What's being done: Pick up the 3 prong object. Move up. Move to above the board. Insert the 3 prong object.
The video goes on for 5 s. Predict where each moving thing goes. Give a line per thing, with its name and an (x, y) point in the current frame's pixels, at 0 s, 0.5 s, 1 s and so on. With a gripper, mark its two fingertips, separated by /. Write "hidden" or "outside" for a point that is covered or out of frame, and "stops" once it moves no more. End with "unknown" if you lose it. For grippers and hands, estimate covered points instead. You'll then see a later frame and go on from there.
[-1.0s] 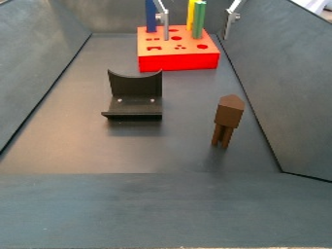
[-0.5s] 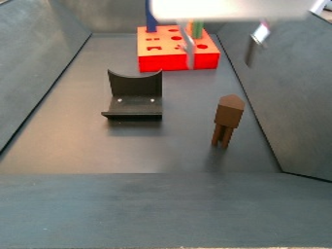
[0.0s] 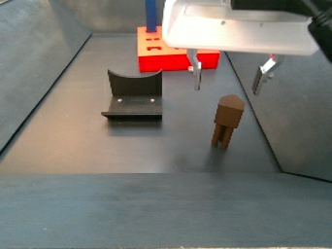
brown three-prong peg: (227, 119) (227, 119) (227, 118) (226, 117) (228, 111) (231, 102) (237, 83) (245, 50) (255, 9) (258, 0) hidden
gripper: (201, 87)/(251, 91) (204, 102)/(255, 107) (203, 112)/(251, 117) (216, 111)/(237, 113) (216, 113)/(238, 115) (219, 101)/(241, 103) (223, 79)/(248, 81) (230, 45)/(258, 46) outside outside outside

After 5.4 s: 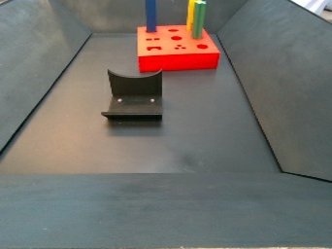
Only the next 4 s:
brown three-prong peg: hidden hidden hidden hidden (186, 0) (182, 11) (180, 22) (181, 28) (182, 31)
gripper: outside outside outside outside outside (173, 3)/(187, 3) (173, 18)/(187, 18) (174, 20)/(187, 20) (175, 35)/(187, 34)

